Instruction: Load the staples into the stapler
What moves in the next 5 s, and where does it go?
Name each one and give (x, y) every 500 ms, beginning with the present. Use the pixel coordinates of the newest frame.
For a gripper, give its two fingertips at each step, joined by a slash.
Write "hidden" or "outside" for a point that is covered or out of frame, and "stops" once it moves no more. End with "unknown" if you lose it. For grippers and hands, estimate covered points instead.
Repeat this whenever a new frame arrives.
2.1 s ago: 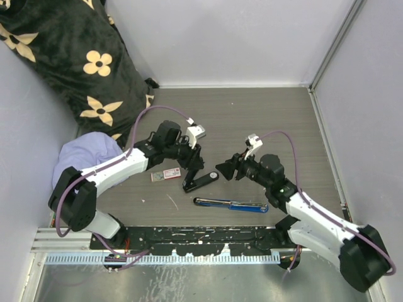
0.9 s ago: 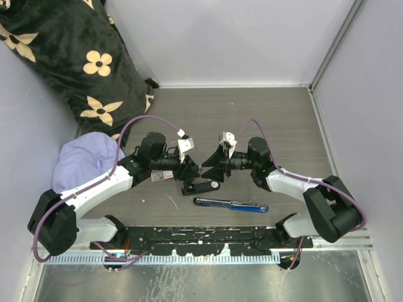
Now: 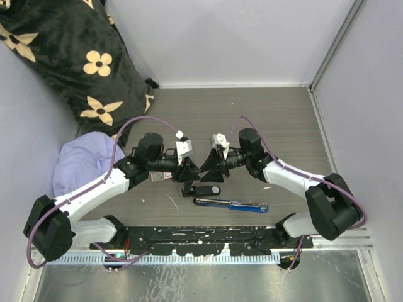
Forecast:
black stapler: (198, 186) (199, 187) (199, 187) (198, 186) (196, 184) (192, 183) (190, 183) (191, 182) (193, 180) (196, 186) (197, 188)
robot's left gripper: (199, 172)/(200, 177) (200, 174)/(201, 179) (200, 174)/(200, 180) (198, 173)/(199, 179) (194, 170)/(196, 175) (188, 168)/(190, 173) (186, 166)/(188, 172) (185, 160)/(187, 165) (189, 163)/(191, 169) (196, 173)/(198, 178) (199, 177)/(200, 182)
robot's right gripper: (200, 179)/(199, 170) (202, 176)/(200, 169) (200, 177)/(198, 170) (202, 175)/(202, 172) (208, 174)/(208, 171) (209, 175)/(209, 172) (209, 175)/(209, 173) (209, 175)/(209, 175) (206, 170)/(207, 165) (208, 157)/(213, 157) (198, 170)/(202, 173)

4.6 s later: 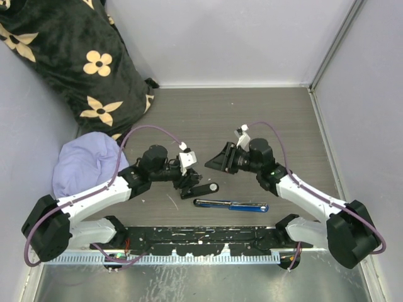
robot's right gripper: (206, 164)/(211, 165) (195, 170)/(200, 173) (194, 170)/(201, 173) (198, 173)/(205, 176) (198, 174)/(207, 175) (212, 186)/(221, 186) (207, 169)/(215, 171) (198, 175)/(206, 176) (199, 174)/(207, 175) (206, 181)/(215, 181) (202, 179)/(210, 179)

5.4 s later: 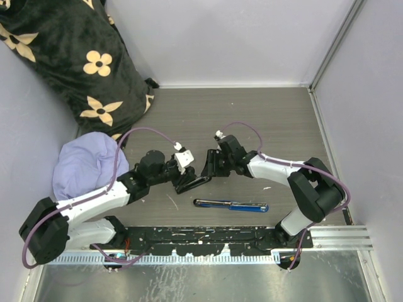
black stapler: (191, 182) (195, 180) (196, 178) (199, 176) (204, 172) (207, 171) (207, 172) (208, 173) (210, 174) stops
robot's left gripper: (193, 169)/(196, 175) (199, 165)/(201, 170) (188, 168)/(191, 173) (185, 170)/(188, 175) (198, 161)/(201, 166) (201, 162)/(204, 167) (194, 165)/(197, 170) (189, 171)/(192, 175) (190, 176)/(193, 180) (195, 180)/(199, 188) (199, 171)/(206, 188)
robot's right gripper: (204, 175)/(213, 175) (209, 171)/(217, 172) (210, 169)/(218, 169) (214, 165)/(221, 166) (220, 161)/(227, 162) (224, 161)/(229, 162) (225, 161)/(229, 161) (225, 161)/(229, 161) (227, 160)/(230, 160) stops

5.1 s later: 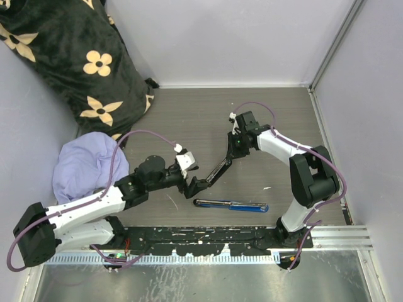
robot's left gripper: (199, 168)/(207, 186) (184, 154)/(199, 165) (154, 169)/(165, 170) (155, 175)/(160, 175) (154, 177)/(159, 175) (154, 177)/(160, 176) (157, 173)/(161, 172) stops

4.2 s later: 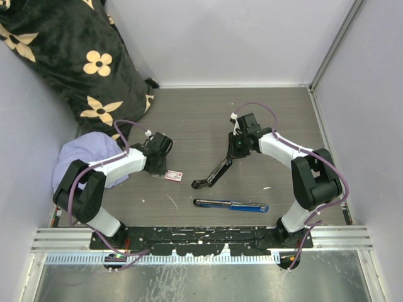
robot's left gripper: (159, 173)/(162, 173) (158, 174)/(162, 174) (159, 174)/(162, 175) (160, 167)/(162, 167) (168, 163)/(170, 163) (203, 164)/(205, 165) (217, 170)/(219, 171) stops

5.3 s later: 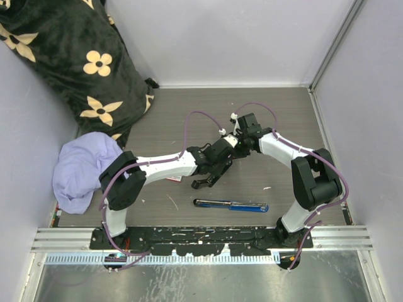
robot's left gripper: (217, 167)/(219, 169) (217, 167)/(219, 168) (215, 166)/(220, 169) (213, 165)/(220, 169) (210, 154)/(220, 159) (173, 156)/(180, 158) (158, 168)/(163, 169) (156, 170)/(158, 170) stops

